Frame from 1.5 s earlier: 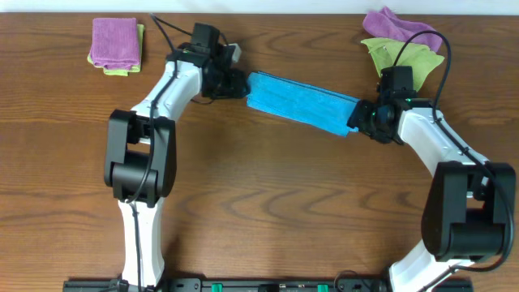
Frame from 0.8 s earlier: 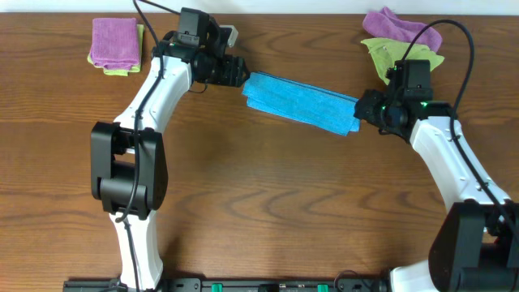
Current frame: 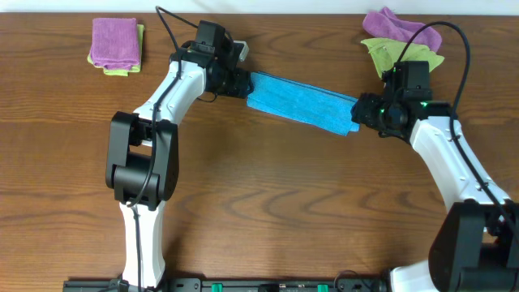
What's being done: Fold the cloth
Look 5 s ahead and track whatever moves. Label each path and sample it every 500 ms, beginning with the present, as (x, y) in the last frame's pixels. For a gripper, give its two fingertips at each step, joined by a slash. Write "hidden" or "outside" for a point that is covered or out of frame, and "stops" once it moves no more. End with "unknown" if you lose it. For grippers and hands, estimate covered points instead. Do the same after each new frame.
blue cloth: (302, 102) (302, 102) (302, 102) (302, 102) (302, 102) (302, 102) (301, 103) (299, 105) (284, 107) (275, 108) (275, 108)
robot's left gripper: (237, 86)/(253, 89) (243, 93)/(251, 94) (254, 99)/(255, 99) (240, 105)/(267, 105) (258, 89)/(259, 89) (269, 89)/(270, 89) (260, 83)/(260, 84) (258, 99)/(259, 99) (230, 115)/(230, 115) stops
robot's right gripper: (353, 109)/(373, 118) (353, 110)/(373, 117) (353, 110)/(373, 117) (361, 111)/(361, 111) (361, 118)/(361, 118) (366, 112)/(366, 112) (378, 125)/(378, 125) (379, 124)/(379, 124) (379, 123)/(379, 123) (335, 104)/(337, 104) (342, 100)/(355, 108)

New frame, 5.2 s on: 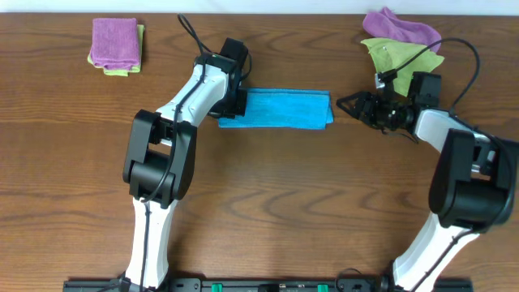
blue cloth: (275, 108) (274, 107) (274, 107) (277, 110) (281, 114) (283, 116) (278, 119) (263, 122) (255, 124) (246, 127) (243, 126)
robot's left gripper: (229, 115)/(230, 115) (229, 115)/(230, 115) (230, 115)/(230, 115) (232, 116)/(232, 116) (245, 122)/(246, 122) (262, 134)/(262, 134) (247, 85)/(248, 85) (194, 81)/(195, 81) (183, 84)/(185, 84) (148, 102)/(149, 102) (150, 105)/(151, 105)
robot's right gripper: (338, 102)/(350, 110) (310, 106)/(322, 112) (318, 100)/(319, 101) (313, 94)/(313, 94) (316, 100)/(316, 100) (314, 101)/(314, 101) (310, 106)/(310, 106) (273, 106)/(273, 106) (262, 111)/(262, 111) (247, 124)/(247, 124) (220, 138)/(240, 122)

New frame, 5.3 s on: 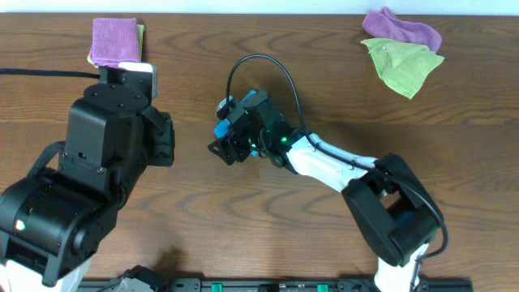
blue cloth: (244, 125) (249, 123) (252, 122) (252, 122) (252, 122) (252, 122) (254, 120) (251, 97) (177, 21) (126, 13) (110, 16)
robot's left gripper: (152, 108)/(153, 108) (162, 123)/(173, 124) (201, 128)/(241, 134) (213, 134)/(251, 136) (219, 149)/(251, 144) (226, 157)/(253, 145) (237, 150)/(259, 133) (245, 122)/(246, 121) (181, 12)/(181, 11) (114, 19)/(114, 18) (106, 24)/(107, 23)
robot's right gripper: (209, 147)/(228, 129) (257, 104)/(288, 84) (358, 118)/(409, 105) (366, 168)/(415, 164) (357, 161)/(405, 158) (354, 160)/(402, 155) (354, 162)/(402, 156) (354, 166)/(402, 159) (355, 168)/(402, 161) (354, 166)/(402, 159) (354, 163)/(402, 159)

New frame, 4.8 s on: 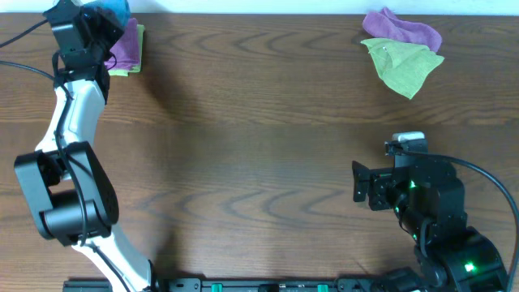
blue cloth: (109, 11) (112, 23) (115, 34) (116, 41) (118, 45) stops
robot's left gripper: (107, 14)/(107, 14) (109, 16)/(109, 15) (117, 38)/(117, 38) (99, 62)/(118, 41) (89, 59)/(110, 36) (87, 63)/(112, 41) (121, 62)/(138, 37) (91, 55)/(114, 35) (66, 38)/(112, 32) (77, 117)/(135, 114) (92, 165)/(142, 157)

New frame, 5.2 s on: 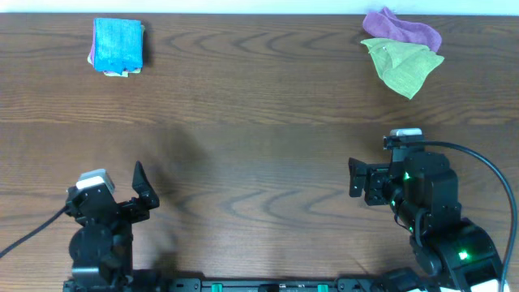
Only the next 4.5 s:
robot's left gripper: (92, 175)/(139, 162) (103, 187)/(145, 173) (111, 191)/(149, 176) stops
robot's right gripper: (351, 160)/(397, 158) (351, 160)/(397, 158) (351, 160)/(397, 158) (351, 160)/(397, 158) (366, 159)/(415, 156) (394, 167)/(444, 174) (379, 176)/(426, 179) (368, 194)/(412, 195) (363, 198)/(406, 197) (363, 198)/(406, 197)

